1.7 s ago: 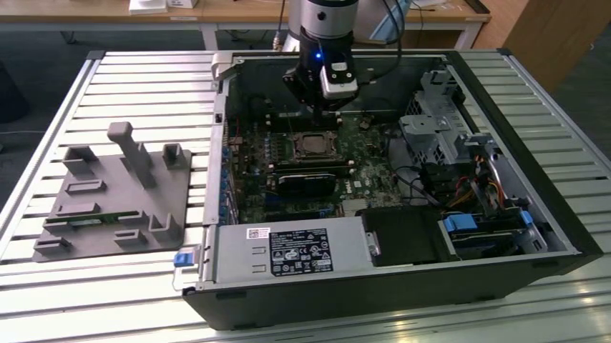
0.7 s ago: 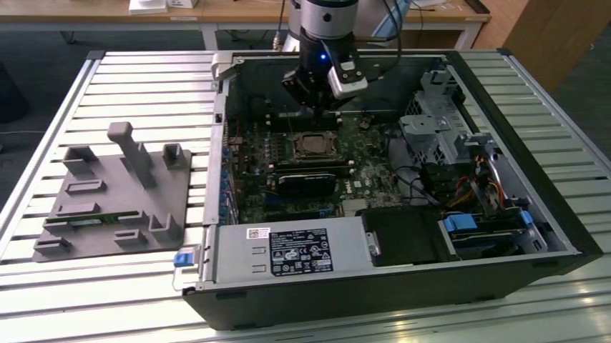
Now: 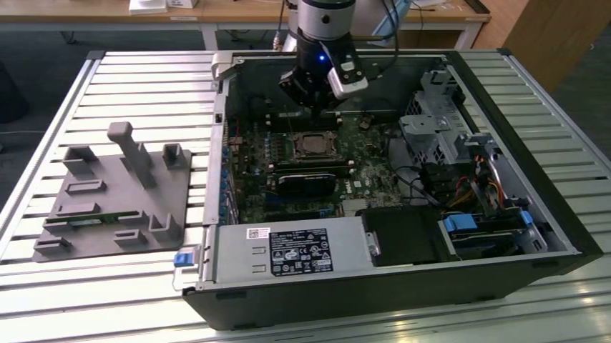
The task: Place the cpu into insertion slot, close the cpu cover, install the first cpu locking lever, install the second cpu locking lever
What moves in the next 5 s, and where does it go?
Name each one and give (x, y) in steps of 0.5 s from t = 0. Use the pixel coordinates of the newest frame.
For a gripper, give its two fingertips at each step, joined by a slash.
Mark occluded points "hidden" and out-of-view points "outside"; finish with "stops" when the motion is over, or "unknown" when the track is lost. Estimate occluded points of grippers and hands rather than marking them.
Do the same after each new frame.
gripper: (314, 127)/(314, 127) (310, 127)/(310, 127) (309, 127)/(309, 127) (302, 128)/(301, 128) (295, 128)/(294, 128) (290, 128)/(290, 128) (286, 128)/(285, 128) (283, 127)/(283, 127) (282, 125)/(282, 125) stops

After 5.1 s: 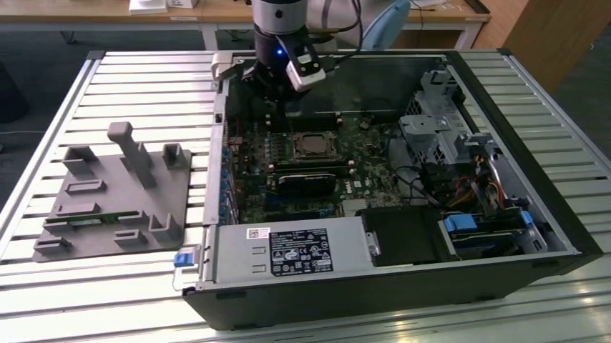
first CPU locking lever: (290, 124) (295, 122) (304, 124) (309, 126) stops
gripper: (283, 120)/(282, 120) (291, 120)/(291, 120) (302, 120)/(302, 120) (302, 118)/(302, 118) (303, 120)/(302, 120) (306, 121)/(305, 121) (308, 123)/(307, 123) (310, 125)/(310, 125) stops

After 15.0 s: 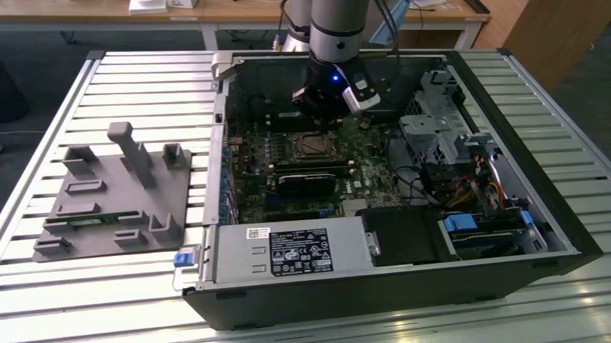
gripper: (322, 136)/(322, 136) (323, 132)/(322, 132) (323, 130)/(323, 130) (324, 133)/(323, 133) (325, 139)/(324, 139) (326, 145)/(325, 145) (326, 149)/(326, 149) (326, 152)/(326, 152) (324, 154)/(324, 154) (313, 155)/(313, 155) (311, 154)/(310, 154)

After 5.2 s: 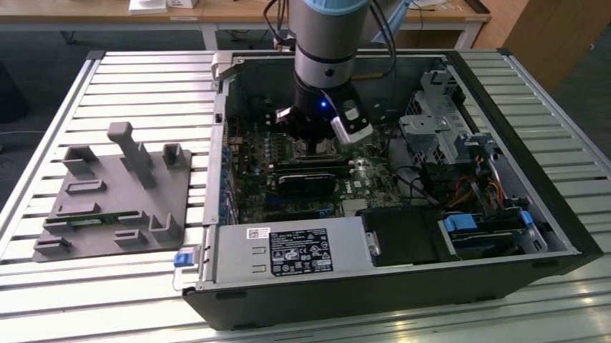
gripper: (311, 155)/(310, 155) (308, 157)/(308, 157) (304, 159)/(304, 159) (304, 162)/(303, 162) (303, 163)/(303, 163) (301, 163)/(301, 163) (300, 163)/(299, 163) stops

